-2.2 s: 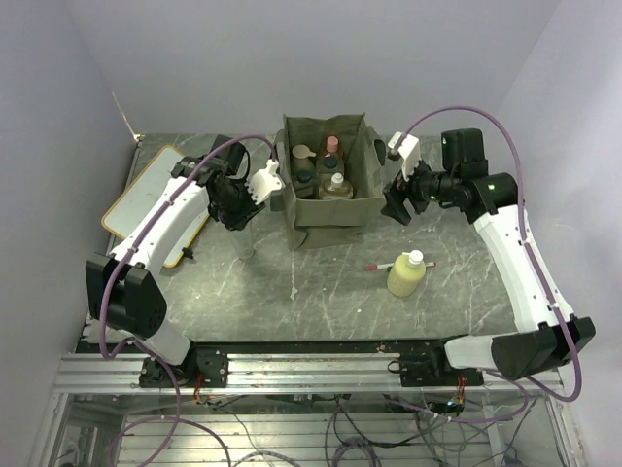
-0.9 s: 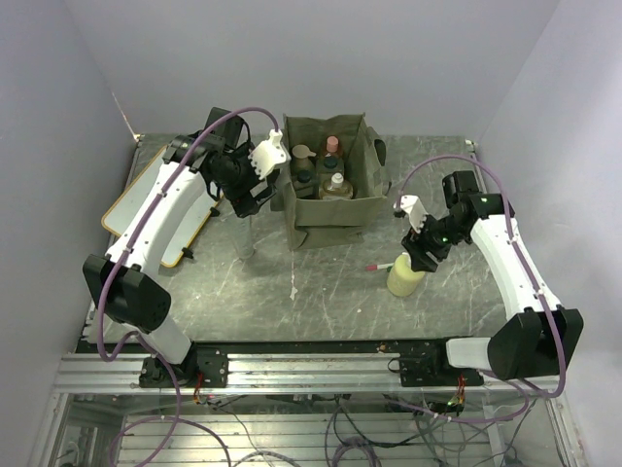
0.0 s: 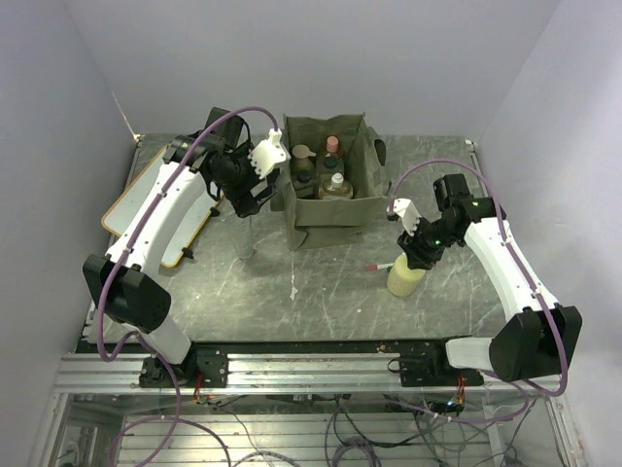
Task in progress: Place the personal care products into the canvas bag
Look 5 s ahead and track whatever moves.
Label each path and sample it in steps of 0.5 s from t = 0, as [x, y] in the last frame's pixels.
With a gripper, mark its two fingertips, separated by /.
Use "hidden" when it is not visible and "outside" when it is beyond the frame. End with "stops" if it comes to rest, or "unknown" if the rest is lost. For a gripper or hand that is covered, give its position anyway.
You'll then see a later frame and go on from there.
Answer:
yellow pump bottle: [406, 273] [406, 269] [405, 258] [404, 246] [404, 235] [404, 232] [406, 230] [407, 230] [405, 232] stops
left gripper: [241, 217]/[273, 192] [241, 216]/[274, 191] [243, 213]/[275, 188] [244, 209]/[275, 184] [246, 204]/[277, 178] [262, 202]/[294, 178] [286, 209]/[317, 188] [298, 216]/[325, 200] [303, 222]/[323, 211] [308, 229]/[321, 222] [310, 232]/[320, 227]
right gripper: [423, 266]/[412, 260] [422, 260]/[412, 256] [421, 250]/[411, 245] [420, 237]/[409, 232] [419, 226]/[408, 221] [418, 223]/[408, 218] [420, 220]/[409, 215] [420, 220]/[409, 215] [418, 222]/[408, 218] stops

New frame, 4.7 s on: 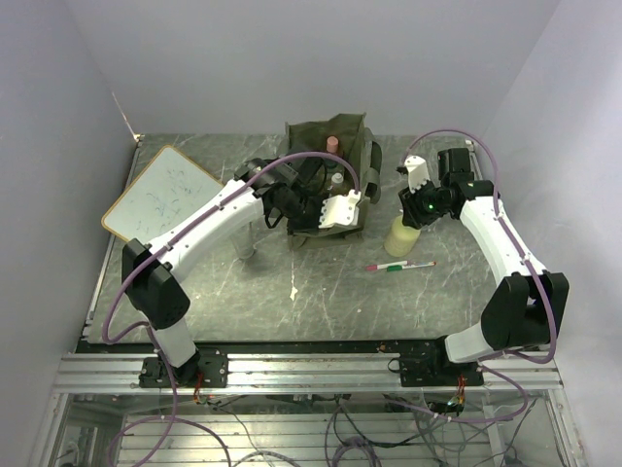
yellow pump bottle: [402, 234] [403, 234] [407, 221] [413, 206] [403, 184] [382, 165] [353, 156] [336, 158] [322, 163] [315, 176] [312, 185]
right gripper: [416, 226]/[405, 221] [416, 225]/[405, 220] [419, 212]/[409, 206] [424, 196]/[413, 189] [414, 171]/[403, 164] [392, 147]/[381, 139] [363, 133]/[352, 125] [342, 135]/[331, 127] [328, 142]/[318, 135] [321, 162]/[311, 156] [318, 176]/[308, 170]

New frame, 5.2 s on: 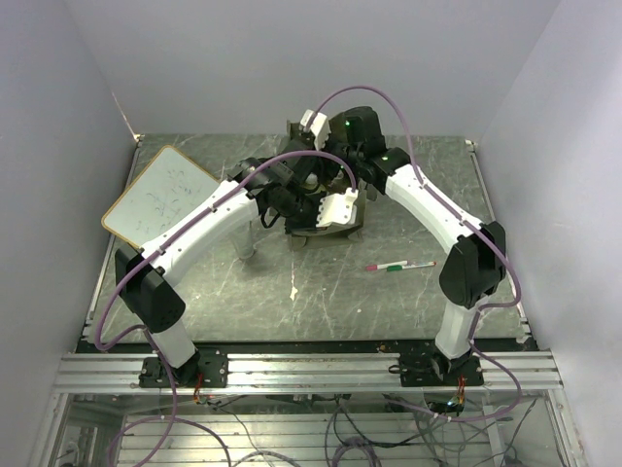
right gripper: [317, 178]/[307, 172] [316, 180]/[306, 174] [316, 178]/[307, 172] [317, 178]/[307, 172] [318, 181]/[308, 175] [317, 181]/[307, 175] [317, 180]/[307, 174] [321, 183]/[308, 176] [327, 193]/[311, 185] [343, 190]/[326, 178] [355, 197]/[336, 185]

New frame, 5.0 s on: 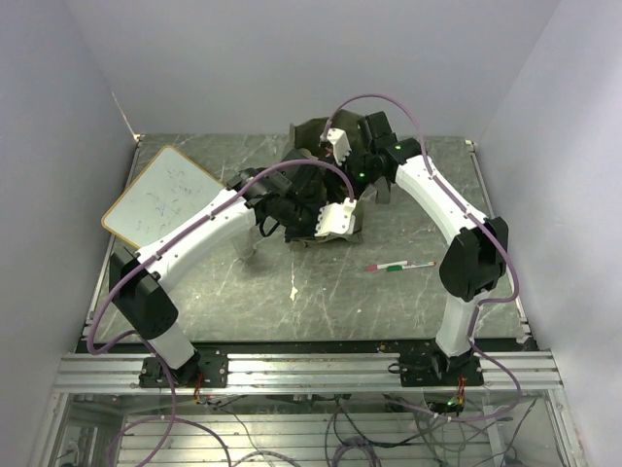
grey squeeze tube: [241, 235] [241, 235] [241, 235] [241, 235] [241, 235] [241, 235] [241, 235] [241, 235] [241, 215] [240, 182] [267, 149]
left gripper: [309, 238]/[316, 235] [316, 240]/[323, 237] [322, 243]/[329, 239] [315, 231]/[328, 226] [301, 214]/[326, 203] [279, 208]/[307, 187] [236, 216]/[260, 180] [236, 232]/[251, 213] [231, 209]/[240, 201] [225, 174]/[232, 167] [245, 145]/[252, 137]
right gripper: [355, 197]/[336, 185] [358, 203]/[339, 191] [365, 200]/[345, 189] [365, 180]/[345, 166] [370, 164]/[351, 146] [373, 163]/[353, 142] [382, 158]/[362, 136] [381, 163]/[364, 141] [383, 163]/[366, 141] stops

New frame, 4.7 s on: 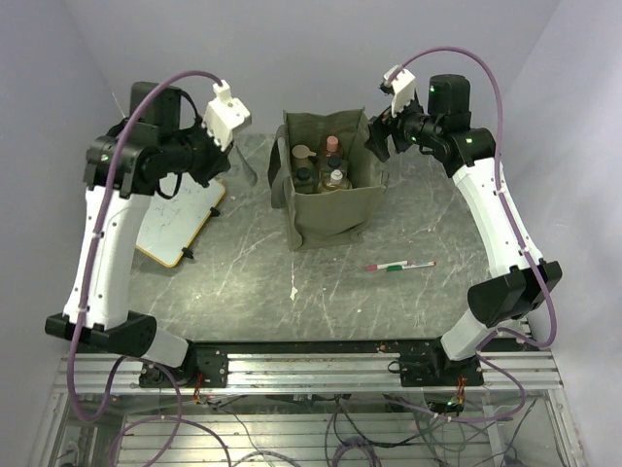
grey squeeze tube: [241, 164] [291, 134] [315, 150] [330, 176] [338, 185] [338, 186] [338, 186] [338, 185] [338, 183] hidden hidden
left gripper: [224, 157]/[230, 150] [265, 135]/[272, 125] [295, 152]/[303, 144] [319, 178]/[327, 172] [325, 191]/[333, 184] [325, 192]/[333, 185] [325, 192]/[332, 185] [324, 191]/[331, 184] [321, 190]/[329, 183] [319, 194]/[333, 183] [318, 200]/[338, 184]
right gripper: [383, 161]/[366, 140] [389, 158]/[373, 138] [397, 164]/[381, 144] [405, 171]/[389, 151] [408, 179]/[388, 162] [393, 217]/[369, 202] [377, 228]/[356, 216] [365, 211]/[351, 204] [356, 199]/[347, 194] [358, 198]/[348, 192] [365, 200]/[352, 189]

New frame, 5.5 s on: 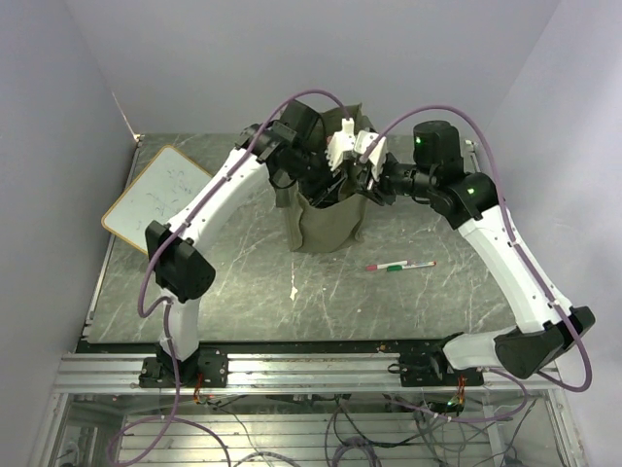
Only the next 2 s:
left gripper: [317, 207]/[344, 185] [267, 174]/[287, 140] [226, 158]/[241, 114] [205, 181]/[212, 136] [192, 202]/[191, 158]
right gripper: [373, 201]/[357, 186] [407, 183]/[401, 150] [423, 169]/[425, 127] [423, 174]/[427, 131] [434, 190]/[439, 150]

